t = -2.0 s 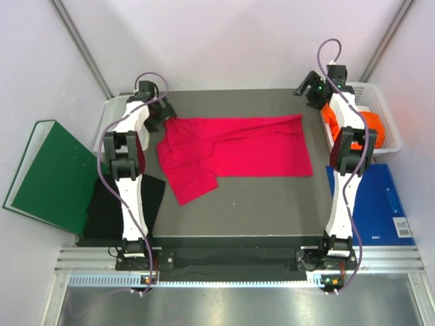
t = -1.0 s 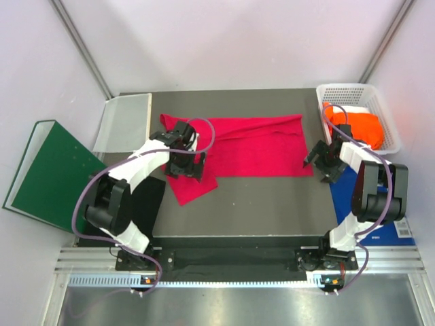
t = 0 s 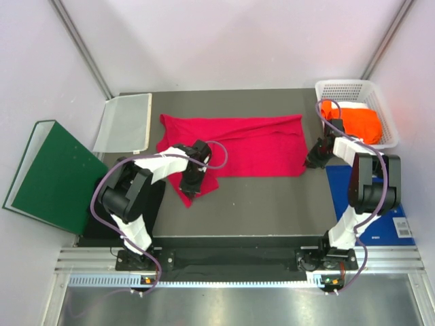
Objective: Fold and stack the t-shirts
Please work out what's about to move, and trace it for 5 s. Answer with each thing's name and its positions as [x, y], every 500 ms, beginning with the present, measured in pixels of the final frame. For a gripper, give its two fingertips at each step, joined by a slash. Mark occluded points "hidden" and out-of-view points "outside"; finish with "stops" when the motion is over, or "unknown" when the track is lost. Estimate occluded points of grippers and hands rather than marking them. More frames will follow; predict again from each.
red t-shirt: [227, 151] [229, 149] [229, 144] [227, 136] [227, 136] [227, 136] [227, 136] [227, 136] [227, 136] [228, 136] [232, 139]
robot's left gripper: [192, 199]/[192, 199] [185, 189]/[185, 189] [179, 152]/[179, 152] [177, 127]/[177, 127] [181, 118]/[181, 118] [165, 125]/[184, 119] [176, 126]/[195, 120] [182, 147]/[202, 143] [180, 149]/[200, 145] stops
robot's right gripper: [305, 166]/[305, 166] [302, 169]/[302, 169] [303, 149]/[303, 149] [299, 137]/[299, 138] [290, 124]/[301, 131] [298, 125]/[313, 133] [299, 138]/[312, 144] [296, 142]/[302, 145] [296, 139]/[296, 139] [298, 134]/[298, 134] [301, 163]/[301, 163]

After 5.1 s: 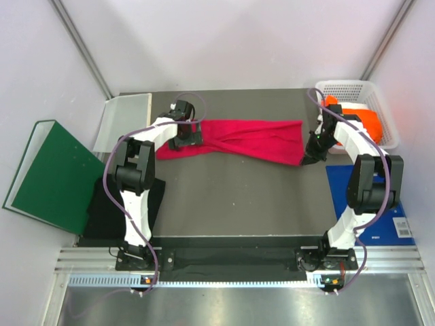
red t-shirt: [233, 139] [230, 139] [228, 139] [225, 143] [225, 143] [225, 143] [226, 143] [231, 145] [239, 148] stops
robot's left gripper: [178, 151]/[198, 147] [176, 152]/[196, 149] [176, 153]/[196, 149] [175, 160]/[195, 156] [170, 155]/[190, 147] [151, 165]/[168, 152] [161, 168]/[165, 166] [166, 155]/[166, 155] [181, 120]/[193, 108] [195, 162]/[209, 149] [242, 198]/[258, 189]
robot's right gripper: [301, 165]/[302, 165] [300, 148]/[300, 148] [298, 138]/[299, 139] [288, 123]/[307, 129] [277, 113]/[296, 116] [249, 118]/[267, 119] [256, 127]/[272, 127] [272, 142]/[272, 142] [269, 171]/[276, 171] [262, 138]/[282, 140] [282, 124]/[301, 130]

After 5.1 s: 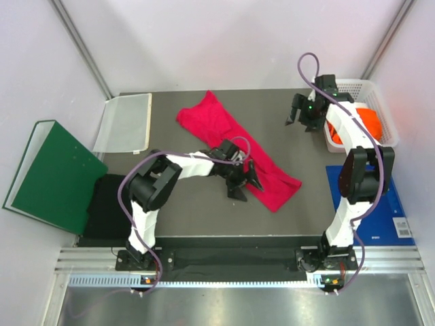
red t-shirt: [237, 149] [237, 150] [226, 166] [218, 175] [217, 176] [217, 176] [217, 176] [227, 162] [229, 159] stops
robot's left gripper: [248, 200]/[263, 191] [273, 207]/[273, 207] [232, 227]/[232, 227] [187, 234]/[212, 230] [187, 169]/[208, 160] [178, 155]/[196, 145] [167, 154]/[184, 142] [173, 160]/[190, 148] [185, 167]/[202, 157] [184, 201]/[201, 191] [194, 217]/[208, 209]
robot's right gripper: [286, 124]/[305, 130] [289, 130]/[307, 136] [279, 149]/[299, 154] [252, 153]/[272, 155] [232, 125]/[248, 130] [227, 119]/[237, 125] [223, 127]/[223, 127] [246, 114]/[246, 114] [250, 109]/[263, 120] [254, 184]/[266, 188] [237, 210]/[249, 212]

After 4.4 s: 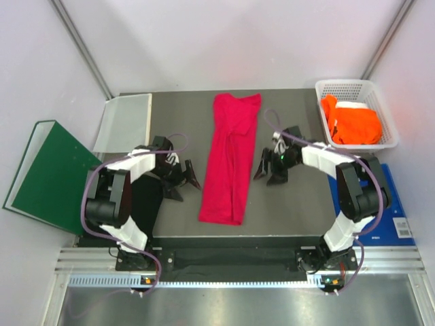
red t-shirt: [230, 158] [230, 158] [231, 158] [231, 158] [231, 158] [231, 158] [231, 158] [231, 158] [232, 158] [234, 149] [235, 139]
robot's left gripper: [184, 199]/[201, 189] [193, 217]/[208, 209] [205, 218]/[205, 218] [205, 218]/[205, 218] [204, 218]/[204, 218] [204, 218]/[204, 218] [204, 218]/[204, 218] [203, 218]/[203, 218] [204, 213]/[204, 213] [216, 187]/[216, 187] [223, 163]/[223, 163]
robot's right gripper: [255, 179]/[266, 184] [238, 210]/[250, 212] [238, 220]/[238, 220] [252, 226]/[252, 226] [253, 223]/[265, 224] [252, 218]/[261, 224] [243, 213]/[247, 216] [245, 217]/[245, 217] [253, 214]/[253, 214] [252, 195]/[252, 195] [254, 159]/[254, 159]

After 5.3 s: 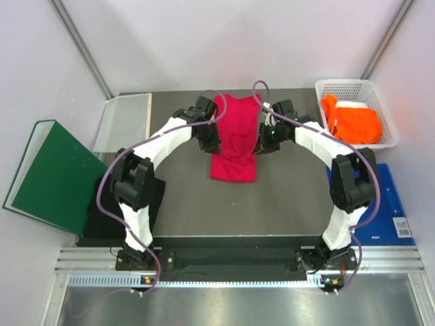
robot's left gripper: [220, 153]/[220, 153] [211, 144]/[230, 137] [199, 166]/[219, 158] [205, 173]/[220, 166] [214, 172]/[214, 172] [214, 174]/[214, 174] [219, 143]/[219, 143] [215, 121]/[215, 121] [208, 120]/[223, 109] [202, 138]/[217, 127] [216, 131]/[229, 120]
robot's right gripper: [254, 153]/[254, 153] [252, 135]/[256, 136] [258, 145]/[273, 150] [247, 167]/[257, 175] [248, 174]/[248, 175] [253, 177]/[253, 177] [248, 138]/[248, 138] [249, 125]/[249, 125] [246, 108]/[256, 114] [254, 117]/[266, 124] [253, 129]/[264, 136]

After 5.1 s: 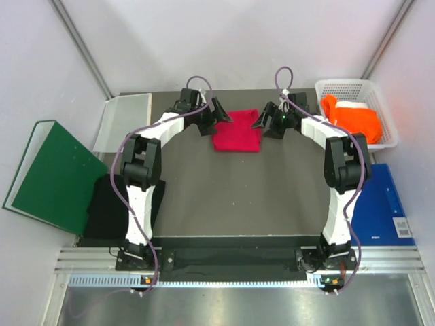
robot's left gripper: [218, 131]/[232, 121] [215, 135]/[229, 124] [212, 132]/[227, 122] [212, 136]/[227, 126] [217, 140]/[232, 131] [223, 146]/[236, 138] [218, 165]/[230, 159] [201, 168]/[219, 161] [152, 177]/[174, 174] [142, 202]/[163, 201] [156, 203]/[156, 203]
robot's right gripper: [252, 127]/[263, 134] [248, 111]/[258, 118] [235, 125]/[245, 131] [234, 128]/[245, 135] [234, 128]/[245, 135] [235, 128]/[245, 135] [235, 129]/[245, 136] [235, 132]/[246, 139] [236, 131]/[246, 139] [241, 125]/[251, 132] [247, 120]/[256, 128]

